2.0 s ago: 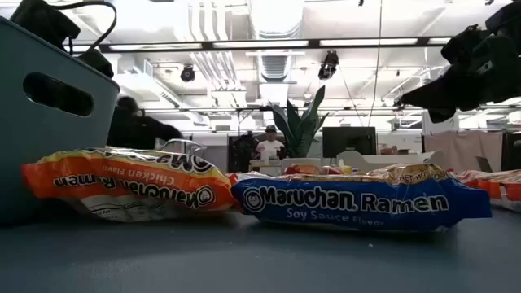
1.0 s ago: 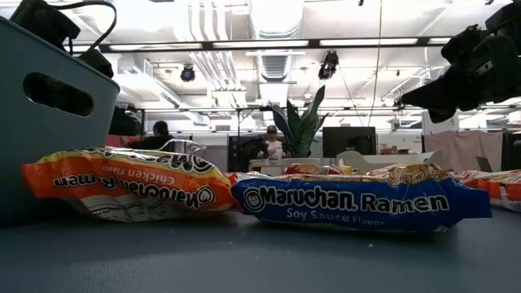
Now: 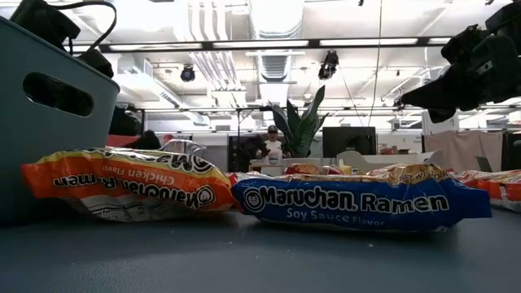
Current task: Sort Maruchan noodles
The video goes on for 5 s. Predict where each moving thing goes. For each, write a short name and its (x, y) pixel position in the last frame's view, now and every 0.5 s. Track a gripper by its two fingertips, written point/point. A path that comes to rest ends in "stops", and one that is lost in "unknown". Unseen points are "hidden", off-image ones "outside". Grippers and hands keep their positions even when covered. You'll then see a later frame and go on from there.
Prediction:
robot's left gripper: (136, 133)/(134, 127) (136, 133)/(134, 127) (161, 65)/(160, 45) (176, 27)/(171, 5) (227, 2)/outside (242, 51)/(241, 33) (216, 5)/outside (204, 17)/outside (191, 12)/outside (185, 23)/(178, 13) (184, 30)/(177, 22)
robot's right gripper: (405, 115)/(405, 115) (405, 115)/(405, 115) (405, 115)/(405, 115) (405, 115)/(405, 115) (405, 115)/(405, 115) (402, 109)/(402, 109) (395, 20)/(395, 20) (347, 27)/(347, 27) (343, 44)/(343, 44) (337, 36)/(337, 36) (326, 59)/(327, 59)

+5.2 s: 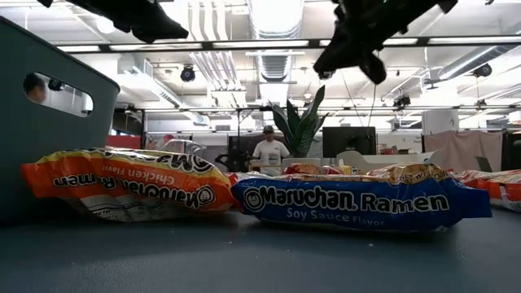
red ramen packet: (320, 173) (320, 173) (320, 173) (320, 173) (320, 173) (320, 173) (320, 173) (320, 173) (313, 173) (285, 171) (277, 170)
robot's left gripper: (188, 36)/(180, 29) (197, 52)/(190, 46) (224, 65)/(220, 60) (250, 88)/(248, 84) (257, 103)/(257, 99) (258, 102)/(258, 97) (261, 100)/(262, 95) (270, 115)/(272, 111) (269, 127)/(271, 124) (266, 139)/(268, 137) (268, 136)/(270, 132)
robot's right gripper: (313, 71)/(313, 71) (325, 122)/(325, 122) (366, 144)/(366, 144) (359, 144)/(359, 144) (361, 151)/(361, 151) (361, 157)/(361, 158) (349, 142)/(366, 160) (346, 158)/(375, 181) (305, 162)/(331, 189) (295, 165)/(311, 185) (300, 171)/(305, 177)

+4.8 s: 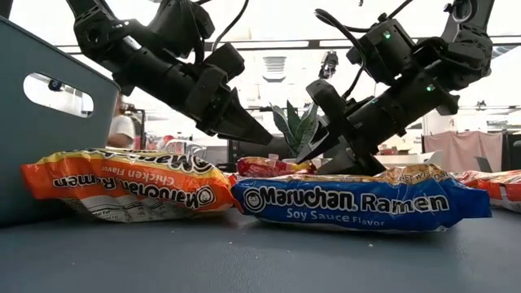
red ramen packet: (276, 169) (279, 172) (279, 172) (279, 172) (280, 172) (283, 174) (286, 173) (285, 170) (281, 166) (280, 160) (310, 114)
robot's left gripper: (266, 139)/(268, 136) (272, 121)/(275, 116) (253, 74)/(253, 66) (254, 132)/(255, 128) (265, 147)/(265, 147) (255, 181)/(255, 181) (252, 184)/(252, 184) (248, 187)/(248, 187) (250, 180)/(250, 180) (240, 109)/(240, 109) (215, 58)/(215, 58)
robot's right gripper: (298, 169)/(307, 180) (303, 174)/(303, 174) (299, 144)/(299, 144) (314, 154)/(314, 154) (316, 156)/(316, 156) (315, 158)/(330, 171) (300, 162)/(325, 185) (274, 161)/(293, 185) (279, 166)/(286, 176) (280, 155)/(287, 165) (302, 102)/(309, 110)

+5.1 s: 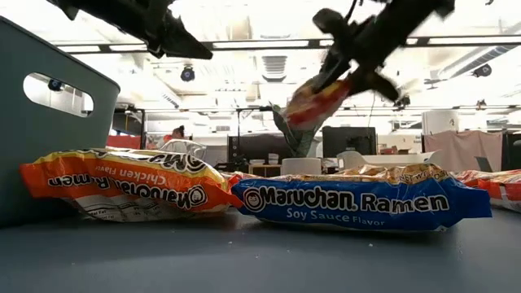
red ramen packet: (317, 103) (385, 100) (403, 139) (405, 155) (405, 159) (405, 159) (409, 158) (414, 158) stops
robot's left gripper: (211, 56)/(211, 56) (209, 60)/(209, 60) (207, 65)/(207, 65) (207, 65)/(207, 65) (207, 65)/(207, 65) (207, 65)/(207, 65) (206, 66)/(206, 66) (206, 66)/(206, 66) (207, 66)/(207, 66) (204, 102)/(204, 102) (178, 132)/(178, 132)
robot's right gripper: (319, 94)/(327, 100) (382, 98)/(390, 98) (399, 132)/(406, 131) (403, 149)/(412, 147) (400, 153)/(410, 151) (401, 153)/(410, 150) (398, 153)/(415, 148) (409, 147)/(427, 142) (372, 99)/(388, 103) (338, 68)/(345, 78) (344, 81)/(346, 90)

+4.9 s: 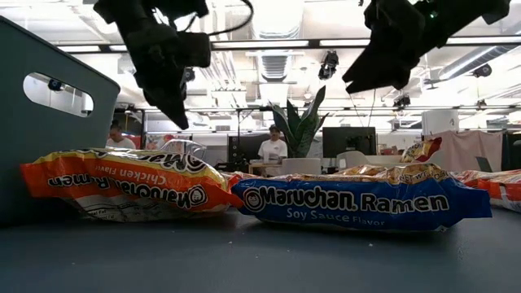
robot's left gripper: (184, 127)/(184, 127) (176, 136)/(176, 136) (163, 166)/(163, 166) (165, 174)/(165, 174) (162, 162)/(162, 162) (189, 133)/(189, 133) (185, 156)/(185, 156) (188, 166)/(188, 166) (200, 178)/(200, 178) (231, 142)/(231, 142) (204, 179)/(204, 179)
robot's right gripper: (344, 80)/(347, 90) (342, 76)/(343, 84) (336, 68)/(338, 78) (336, 67)/(338, 77) (335, 67)/(338, 77) (334, 65)/(337, 75) (335, 66)/(337, 75) (335, 66)/(337, 75) (335, 65)/(337, 75) (337, 70)/(343, 85) (332, 124)/(347, 143)

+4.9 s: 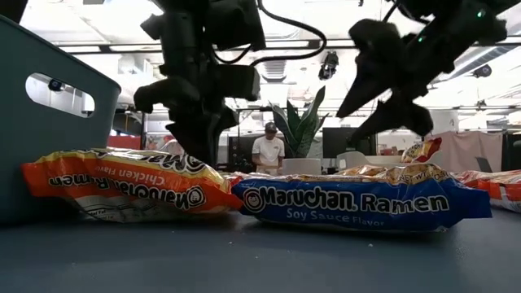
blue ramen packet: (262, 185) (262, 185) (262, 185) (262, 185) (262, 185) (262, 185) (262, 185) (262, 185) (266, 183) (269, 178) (271, 166)
robot's left gripper: (208, 175)/(208, 175) (199, 175)/(199, 175) (194, 171)/(194, 171) (195, 180)/(195, 180) (234, 167)/(234, 167) (222, 172)/(222, 172) (212, 188)/(212, 188) (209, 196)/(209, 196) (224, 197)/(224, 197) stops
robot's right gripper: (338, 120)/(352, 138) (319, 136)/(335, 158) (297, 126)/(319, 157) (289, 152)/(314, 178) (288, 162)/(312, 185) (303, 167)/(327, 189) (296, 159)/(319, 183) (295, 168)/(319, 190) (285, 180)/(308, 200) (276, 164)/(294, 184) (266, 145)/(278, 166)

